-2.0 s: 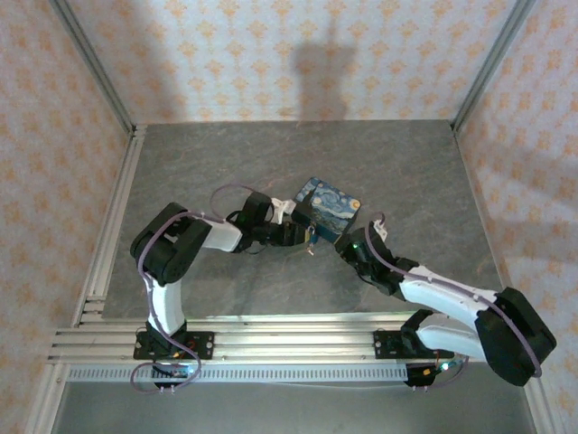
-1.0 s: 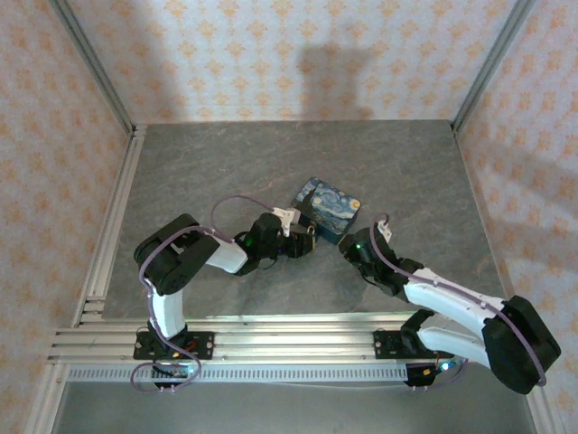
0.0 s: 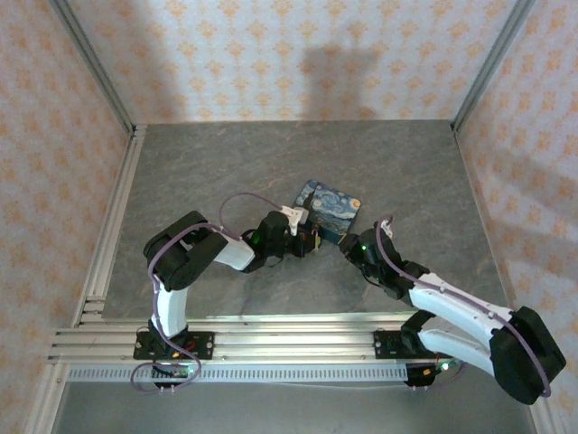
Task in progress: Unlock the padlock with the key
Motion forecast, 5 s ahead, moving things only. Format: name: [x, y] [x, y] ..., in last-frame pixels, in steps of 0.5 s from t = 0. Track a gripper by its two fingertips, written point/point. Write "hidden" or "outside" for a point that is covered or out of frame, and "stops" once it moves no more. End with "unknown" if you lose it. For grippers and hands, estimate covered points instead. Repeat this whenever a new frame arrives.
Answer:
small blue padlock: [317, 239] [326, 246] [327, 247] [325, 247] [319, 245] [312, 242] hidden hidden hidden hidden hidden
small metal keys: [316, 249] [320, 258] [322, 258] [320, 258] [312, 253] [304, 248] [300, 243] [302, 243] [301, 242] [303, 243] [309, 240]
robot's left gripper: [317, 240]/[317, 240] [325, 248]/[325, 248] [323, 247]/[323, 247] [312, 242]/[319, 244] [290, 241]/[297, 244] [281, 241]/[288, 243] [277, 242]/[284, 245] [279, 246]/[286, 248] [290, 236]/[296, 237] [294, 232]/[301, 233] [293, 228]/[299, 229]
robot's right gripper: [344, 240]/[351, 246] [333, 251]/[339, 255] [329, 254]/[335, 259] [338, 247]/[344, 251] [326, 248]/[332, 250] [318, 245]/[325, 248] [315, 241]/[323, 245] [313, 236]/[322, 241] [313, 236]/[321, 240] [312, 235]/[314, 236] [322, 231]/[323, 232]

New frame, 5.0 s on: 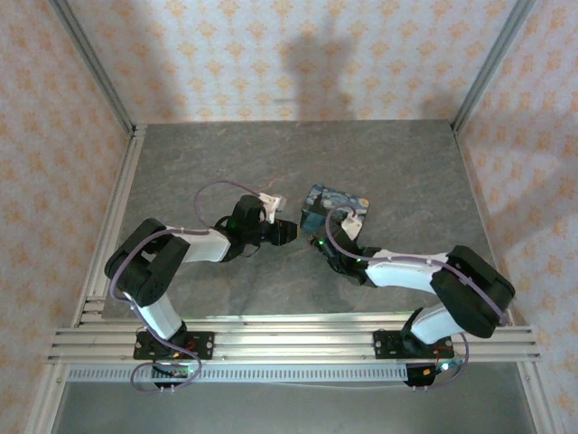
small blue padlock: hidden hidden hidden hidden hidden hidden hidden hidden [312, 242] [264, 275] [270, 273]
small metal keys: [309, 240] [310, 246] hidden hidden hidden hidden hidden hidden [306, 248] [259, 285] [263, 284]
robot's left gripper: [293, 228]/[299, 229] [289, 229]/[295, 231] [286, 232]/[293, 234] [285, 232]/[292, 234] [284, 234]/[291, 236] [284, 233]/[291, 235] [282, 233]/[289, 235] [281, 233]/[288, 235] [257, 224]/[268, 227] [214, 222]/[233, 223] [200, 228]/[232, 229]
robot's right gripper: [322, 231]/[323, 232] [322, 240]/[323, 241] [311, 235]/[315, 238] [309, 236]/[314, 240] [307, 236]/[315, 241] [311, 239]/[316, 243] [321, 243]/[321, 244] [338, 244]/[339, 245] [317, 240]/[318, 240] [268, 271]/[268, 271] [274, 267]/[290, 263]

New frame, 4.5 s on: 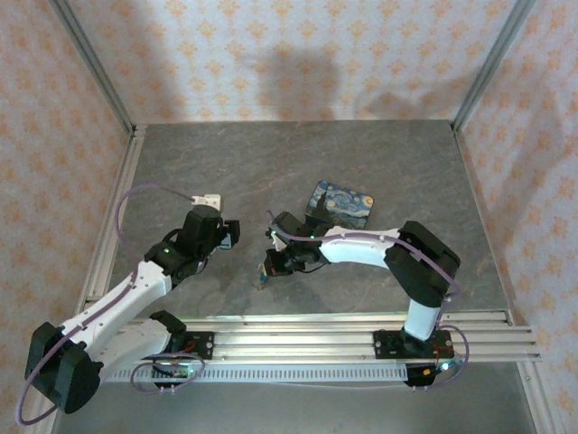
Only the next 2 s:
small blue padlock: [264, 275] [270, 273] [275, 270] stops
robot's left gripper: [214, 222]/[233, 223] [199, 228]/[232, 229] [177, 197]/[213, 195] [168, 221]/[202, 219] [169, 208]/[202, 204]
robot's right gripper: [268, 271]/[268, 271] [274, 267]/[290, 262] [372, 186]/[410, 190] [412, 215]/[443, 230] [404, 204]/[434, 216]

